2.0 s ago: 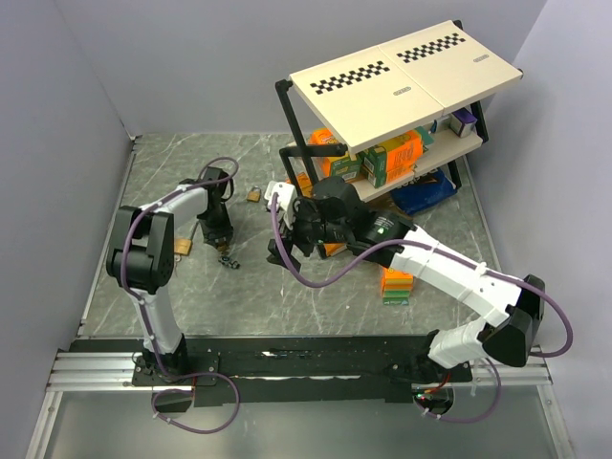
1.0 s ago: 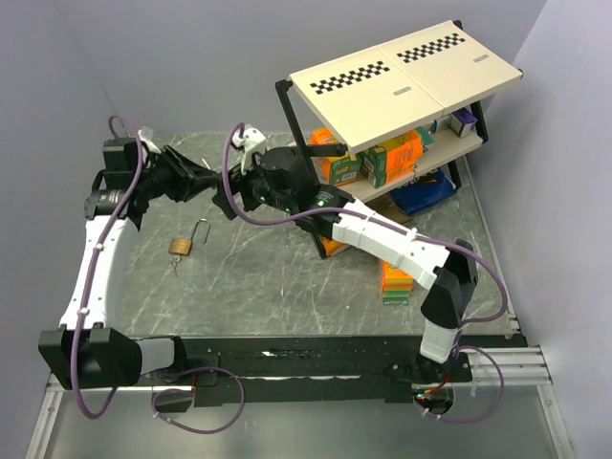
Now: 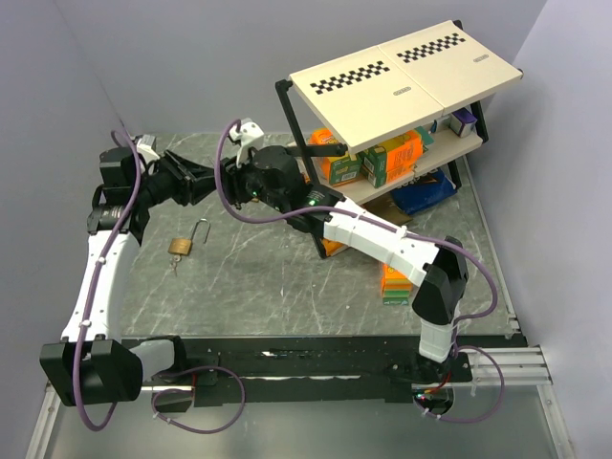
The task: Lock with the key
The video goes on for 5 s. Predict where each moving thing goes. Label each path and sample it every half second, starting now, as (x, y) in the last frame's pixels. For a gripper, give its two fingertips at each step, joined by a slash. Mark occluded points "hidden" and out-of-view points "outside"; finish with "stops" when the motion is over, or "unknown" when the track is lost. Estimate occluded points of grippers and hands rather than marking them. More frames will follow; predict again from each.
small long-shackle brass padlock: hidden hidden (230, 210) (265, 247) (286, 266) (288, 264) (290, 264) (288, 265) (282, 260) (274, 222) (251, 194)
keys with dark charm: hidden (232, 204) (250, 230) (297, 267) (315, 280) (317, 278) (317, 278) (315, 277) (307, 273) (299, 244) hidden
robot's left gripper: (220, 181)/(222, 172) (218, 185)/(222, 167) (206, 183)/(218, 188) (247, 239)/(246, 262) (282, 255)/(281, 272) (283, 261)/(283, 269) (284, 268)/(284, 269) (287, 274)/(287, 275) (277, 256)/(277, 270) (237, 212)/(253, 229) (236, 199)/(250, 191)
robot's right gripper: (217, 182)/(232, 173) (221, 179)/(222, 178) (235, 215)/(237, 212) (280, 255)/(281, 250) (297, 270)/(297, 266) (298, 268)/(299, 264) (298, 267)/(299, 263) (295, 271)/(295, 267) (291, 267)/(292, 262) (284, 227)/(286, 223) (251, 202)/(254, 198)

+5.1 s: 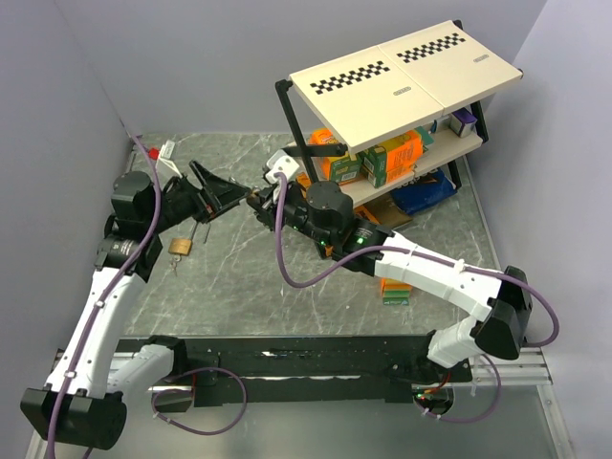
small long-shackle brass padlock: (244, 188) (238, 184) (236, 182) (235, 182) (237, 184) (237, 185) (238, 185) (228, 174) (222, 182) (215, 182) (207, 188)
keys with dark charm: hidden hidden hidden hidden hidden (255, 218) (250, 219) (266, 236) (274, 249) (276, 255) (275, 254)
robot's left gripper: (237, 200)/(250, 189) (242, 195)/(248, 186) (244, 189)/(246, 185) (244, 189)/(246, 184) (246, 193)/(248, 189) (246, 194)/(248, 190) (246, 194)/(248, 190) (236, 181)/(238, 177) (224, 172)/(230, 170) (215, 185)/(222, 185) (203, 199)/(210, 199)
robot's right gripper: (248, 199)/(252, 195) (242, 194)/(246, 190) (239, 193)/(243, 189) (235, 202)/(248, 187) (249, 212)/(260, 197) (251, 210)/(257, 201) (253, 207)/(253, 207) (268, 225)/(268, 225) (275, 238)/(275, 238) (277, 245)/(277, 245) (276, 245)/(276, 245)

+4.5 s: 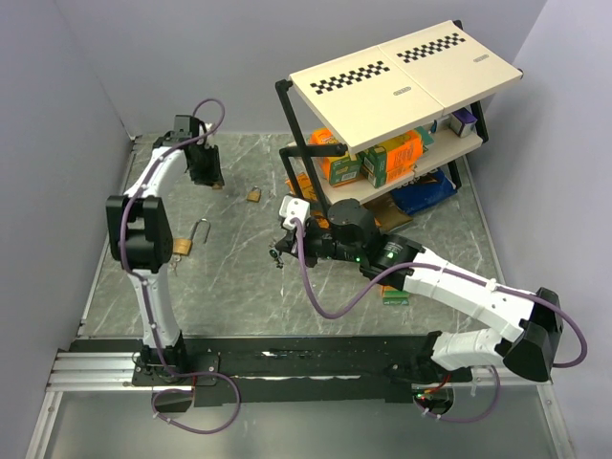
small long-shackle brass padlock: (216, 182) (208, 187) (200, 193) (197, 195) (197, 195) (197, 195) (197, 195) hidden hidden (197, 195) (197, 195)
keys with dark charm: (276, 255) (276, 255) (275, 254) (269, 249) (251, 238) (237, 237) (234, 240) (238, 238) (229, 210) (219, 199) (217, 196)
robot's left gripper: (215, 185)/(222, 184) (204, 199)/(211, 199) (191, 200)/(200, 200) (186, 192)/(207, 191) (192, 188)/(209, 209) (220, 229)/(227, 251) (233, 227)/(236, 242) (242, 233)/(244, 240) (234, 213)/(237, 215) (219, 196)/(224, 195) (216, 195)/(221, 195)
robot's right gripper: (277, 245)/(277, 245) (276, 245)/(276, 245) (276, 243)/(276, 243) (273, 242)/(273, 242) (252, 223)/(252, 223) (242, 225)/(242, 225) (236, 230)/(236, 230) (236, 229)/(236, 229) (237, 244)/(254, 212) (248, 245)/(264, 211) (252, 247)/(268, 213)

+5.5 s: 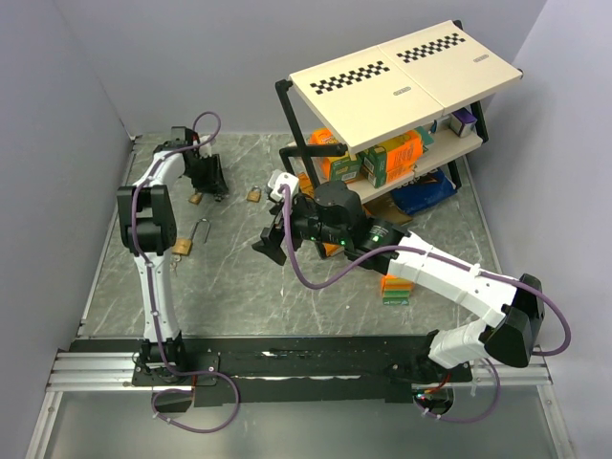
robot's left gripper: (217, 193)/(228, 191) (207, 191)/(224, 189) (177, 189)/(190, 187) (180, 196)/(195, 195) (187, 201)/(200, 202) (194, 199)/(203, 200) (203, 195)/(211, 196) (202, 197)/(212, 198) (184, 186)/(207, 187) (151, 184)/(183, 189) (158, 235)/(188, 237)
robot's right gripper: (253, 245)/(270, 211) (254, 245)/(270, 211) (253, 246)/(269, 212) (253, 246)/(269, 212) (253, 246)/(269, 212) (256, 247)/(272, 214) (257, 246)/(273, 214) (258, 247)/(274, 214) (258, 245)/(275, 212) (261, 244)/(277, 210) (272, 230)/(291, 203)

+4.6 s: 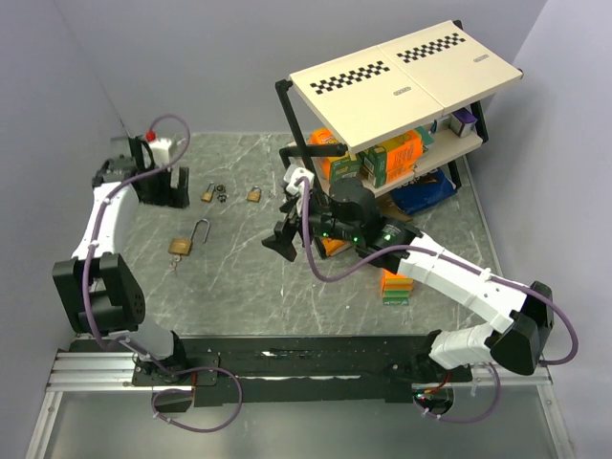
large brass padlock with key: (187, 239) (187, 239) (187, 239) (188, 240) (191, 242) (195, 232) (202, 219) (207, 214) (211, 213) (224, 223) (246, 241)
robot's left gripper: (156, 200)/(187, 204) (159, 238)/(188, 240) (168, 245)/(193, 246) (173, 246)/(192, 245) (177, 251)/(196, 247) (185, 241)/(202, 233) (202, 228)/(214, 213) (210, 223)/(219, 207) (209, 217)/(217, 200) (203, 201)/(218, 184) (205, 197)/(221, 211)
robot's right gripper: (263, 241)/(280, 209) (272, 230)/(291, 203) (271, 231)/(289, 205) (271, 232)/(289, 206) (257, 225)/(278, 204) (229, 229)/(252, 212) (207, 231)/(232, 218) (205, 222)/(225, 215) (209, 217)/(213, 215) (227, 241)/(231, 238) (252, 251)/(253, 246)

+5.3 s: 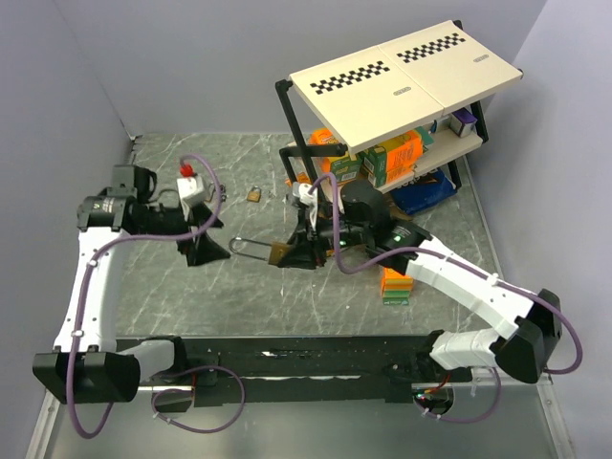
large brass padlock with key: (263, 251) (277, 266) (283, 269) (284, 267) (284, 270) (285, 275) (287, 281) (283, 268) (281, 259) stops
robot's left gripper: (223, 225)/(230, 254) (255, 248)/(253, 280) (272, 264)/(271, 283) (272, 270)/(271, 276) (275, 279)/(275, 280) (278, 289)/(278, 291) (281, 295)/(282, 296) (276, 289)/(276, 290) (268, 272)/(268, 273) stops
robot's right gripper: (276, 263)/(277, 257) (296, 277)/(296, 270) (299, 277)/(299, 270) (300, 275)/(300, 268) (299, 277)/(299, 271) (297, 287)/(298, 280) (298, 290)/(299, 284) (295, 283)/(295, 276) (302, 280)/(304, 244) (296, 280)/(296, 248) (290, 268)/(290, 259)

